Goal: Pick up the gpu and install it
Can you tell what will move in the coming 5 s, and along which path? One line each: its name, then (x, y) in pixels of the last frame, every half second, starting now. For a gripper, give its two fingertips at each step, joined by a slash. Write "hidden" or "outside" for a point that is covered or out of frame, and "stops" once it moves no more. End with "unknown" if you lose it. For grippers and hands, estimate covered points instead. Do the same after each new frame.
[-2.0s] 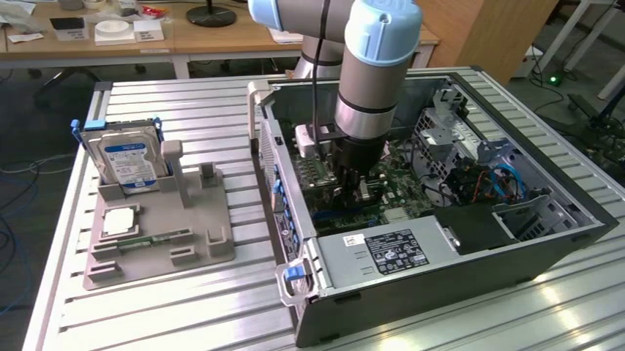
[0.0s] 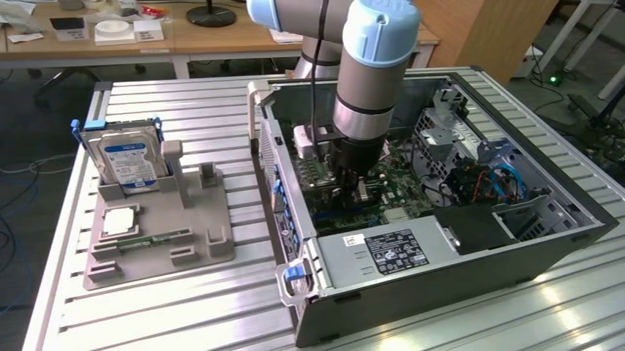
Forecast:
gripper: (340, 203)/(344, 211) (340, 203)/(343, 211) (340, 203)/(343, 211) (340, 204)/(343, 212) (339, 206)/(343, 214) (339, 206)/(342, 215) (339, 206)/(342, 215) (339, 204)/(343, 216) (341, 198)/(345, 210) (343, 190)/(347, 202) (345, 181)/(350, 193)

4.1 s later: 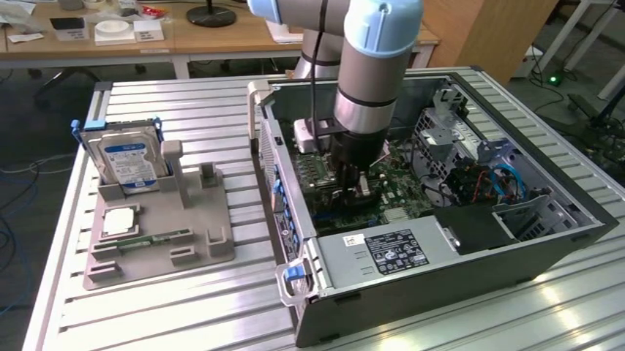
gripper: (341, 196)/(345, 208) (343, 188)/(348, 200) (345, 180)/(350, 192) (347, 184)/(349, 189) (348, 186)/(348, 186) (348, 186)/(348, 186) (348, 186)/(348, 186) (348, 186)/(348, 186) (343, 187)/(343, 187) (337, 188)/(337, 188) (331, 189)/(331, 189)

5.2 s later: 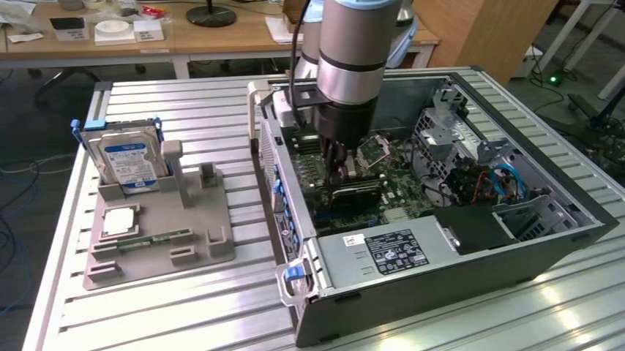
gripper: (331, 188)/(331, 188) (327, 187)/(327, 187) (318, 188)/(318, 188) (310, 187)/(310, 187) (306, 186)/(306, 186) stops

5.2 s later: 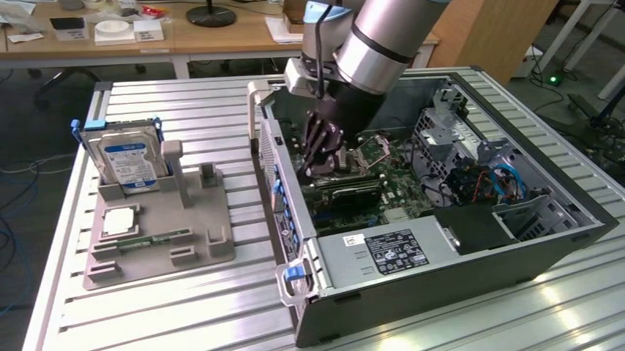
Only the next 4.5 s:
gripper: (302, 182)/(302, 182) (301, 182)/(301, 182) (299, 182)/(299, 182) (298, 183)/(298, 183) (302, 185)/(302, 186) (307, 185)/(307, 186) (311, 186)/(311, 187) (318, 186)/(318, 186) (325, 185)/(325, 185) (330, 184)/(330, 184)

